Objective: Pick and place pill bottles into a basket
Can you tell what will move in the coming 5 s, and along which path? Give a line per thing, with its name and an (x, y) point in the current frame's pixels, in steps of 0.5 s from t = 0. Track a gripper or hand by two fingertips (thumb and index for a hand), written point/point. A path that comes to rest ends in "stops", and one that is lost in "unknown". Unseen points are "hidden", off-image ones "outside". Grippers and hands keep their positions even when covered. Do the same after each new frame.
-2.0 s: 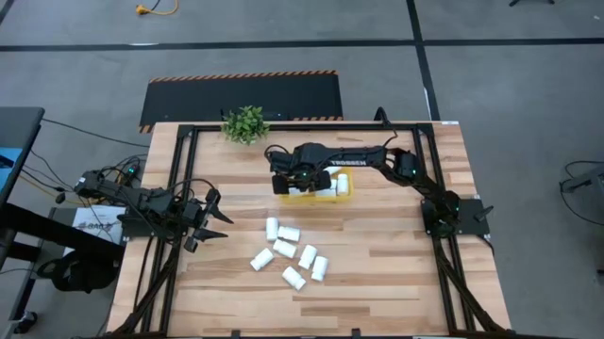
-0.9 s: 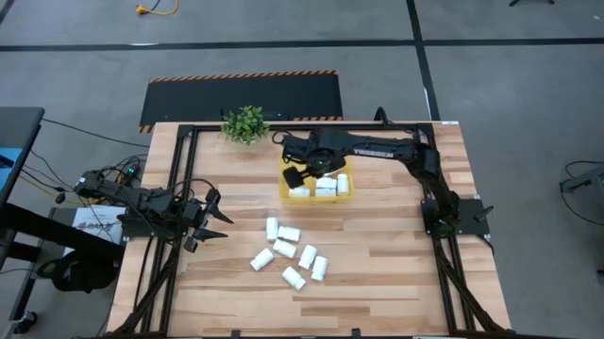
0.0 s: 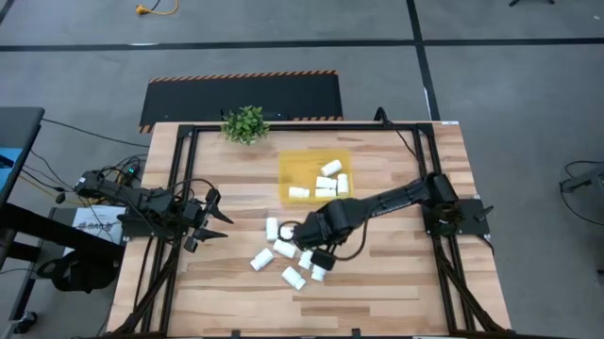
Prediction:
robot's right gripper: (327, 252)/(338, 228) (327, 270)/(335, 244) (324, 275)/(331, 249) (322, 279)/(330, 253) (320, 283)/(327, 257) (319, 284)/(325, 258) (320, 283)/(326, 258) (319, 287)/(325, 261) (318, 285)/(324, 261) (316, 285)/(323, 261) (316, 280)/(323, 261)

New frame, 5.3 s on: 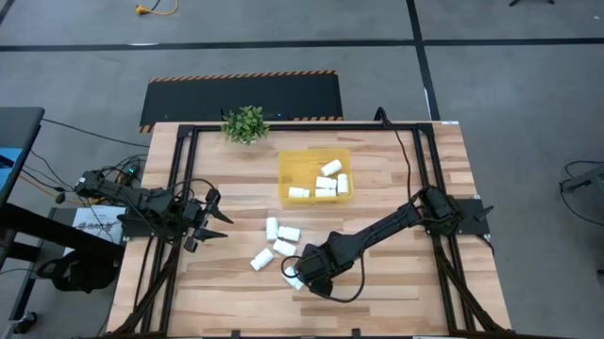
white pill bottle: hidden hidden hidden hidden (303, 167) (301, 173) (301, 182) (300, 185) (299, 180) hidden hidden
robot's right gripper: (322, 278)/(329, 258) (323, 269)/(331, 248) (312, 239)/(322, 219) (300, 195)/(313, 180) (292, 169)/(311, 165) (290, 175)/(309, 173) (290, 184)/(308, 182) (289, 185)/(308, 182) (293, 185)/(314, 183) (300, 193)/(316, 182) (303, 229)/(315, 211)

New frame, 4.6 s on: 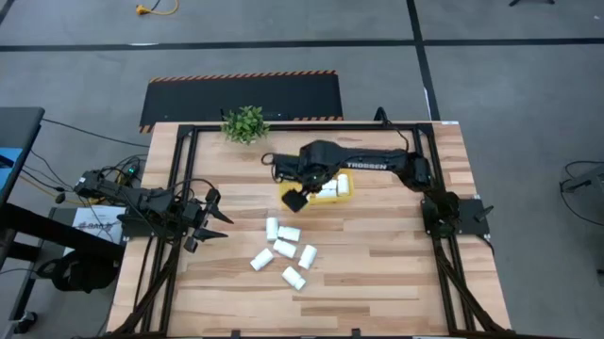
robot's right gripper: (302, 200)/(315, 187) (304, 236)/(315, 216) (307, 259)/(317, 234) (307, 270)/(316, 245) (308, 271)/(314, 245) (304, 263)/(317, 240) (300, 263)/(313, 240) (302, 266)/(314, 243) stops

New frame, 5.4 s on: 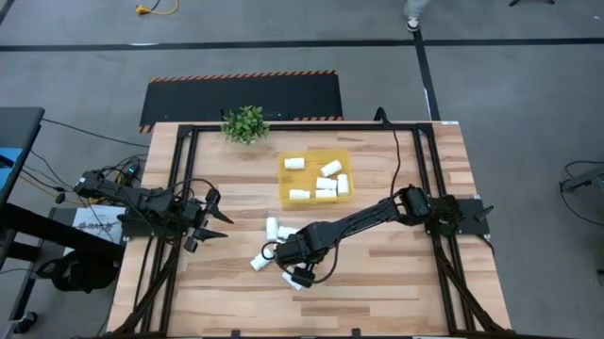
white pill bottle: (308, 257) (306, 256) (306, 256) hidden hidden hidden (296, 174) (297, 177) (297, 180) stops
person's hand: outside outside (460, 75)/(453, 85) (496, 149)/(487, 151) outside outside outside outside outside outside outside
robot's right gripper: (306, 272)/(315, 249) (302, 270)/(312, 247) (305, 267)/(313, 250) (312, 264)/(321, 246) (309, 247)/(320, 229) (295, 206)/(310, 193) (286, 178)/(305, 174) (286, 179)/(305, 177) (287, 182)/(306, 181) (286, 181)/(308, 180) (293, 170)/(316, 168)

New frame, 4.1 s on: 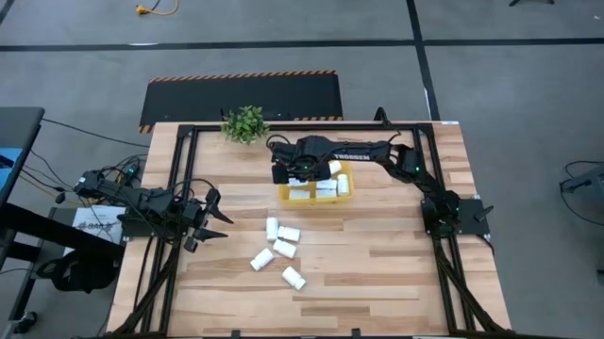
robot's right gripper: (287, 181)/(307, 180) (286, 182)/(309, 180) (296, 165)/(319, 163) (316, 159)/(331, 148) (344, 170)/(350, 152) (368, 174)/(370, 153) (380, 209)/(377, 189) (391, 223)/(384, 203) (385, 225)/(380, 207) stops

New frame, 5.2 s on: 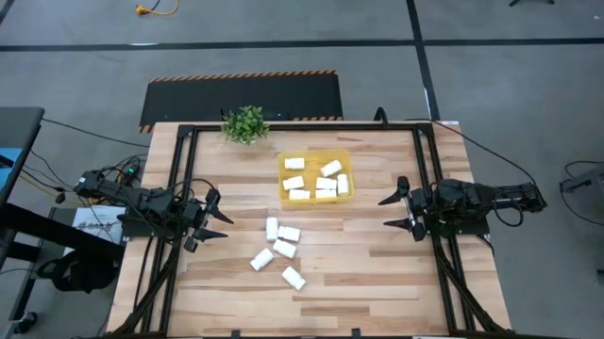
robot's left gripper: (233, 224)/(228, 236) (233, 224)/(228, 236) (233, 224)/(228, 236) (233, 224)/(228, 236) (233, 224)/(228, 236) (233, 221)/(228, 232) (220, 197)/(215, 208) (243, 194)/(244, 205) (252, 217)/(253, 228) (263, 212)/(265, 223) (255, 202)/(263, 212)

